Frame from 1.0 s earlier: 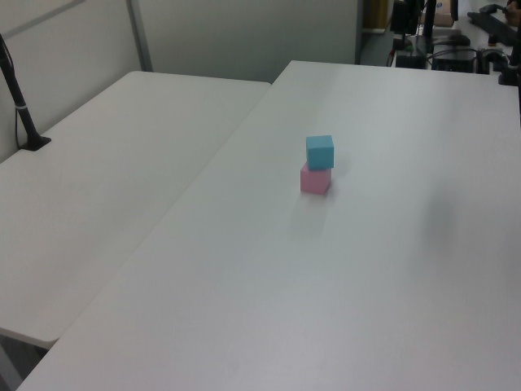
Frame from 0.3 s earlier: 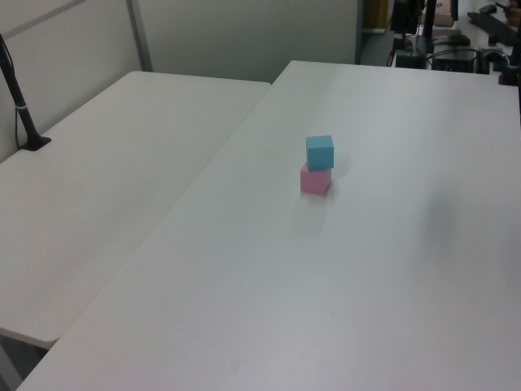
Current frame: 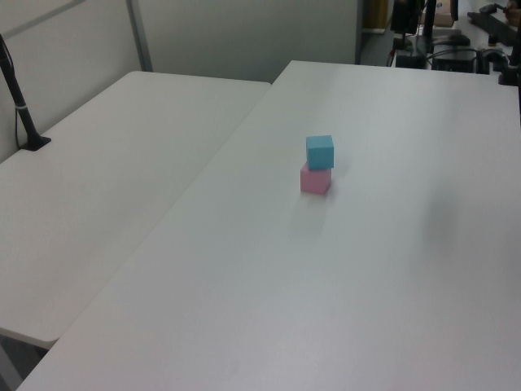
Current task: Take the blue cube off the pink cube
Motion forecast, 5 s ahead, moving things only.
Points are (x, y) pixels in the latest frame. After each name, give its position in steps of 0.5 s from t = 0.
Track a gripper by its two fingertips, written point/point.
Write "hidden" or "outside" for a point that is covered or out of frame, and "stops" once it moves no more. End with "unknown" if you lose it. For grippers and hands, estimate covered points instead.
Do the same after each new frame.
gripper: (411, 34)/(398, 49) (410, 35)/(399, 50) (400, 47)/(403, 63) (371, 89)/(373, 104) (347, 120)/(343, 137) (332, 131)/(327, 148) (325, 135)/(320, 153) (323, 141)/(317, 156) (321, 140)/(316, 153) (327, 105)/(321, 117) (331, 119)/(325, 137)

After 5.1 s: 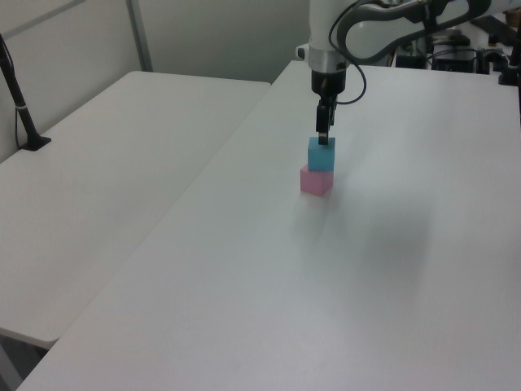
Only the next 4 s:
blue cube: (322, 154) (322, 154) (320, 151) (352, 117) (396, 90) (385, 125) (383, 135) stops
gripper: (329, 126)/(324, 143) (326, 140)/(321, 158) (323, 145)/(320, 156) (351, 111)/(350, 121) (398, 82)/(396, 92) (388, 117)/(386, 126) (387, 122)/(382, 135) (393, 86)/(384, 99) (420, 26)/(407, 38)

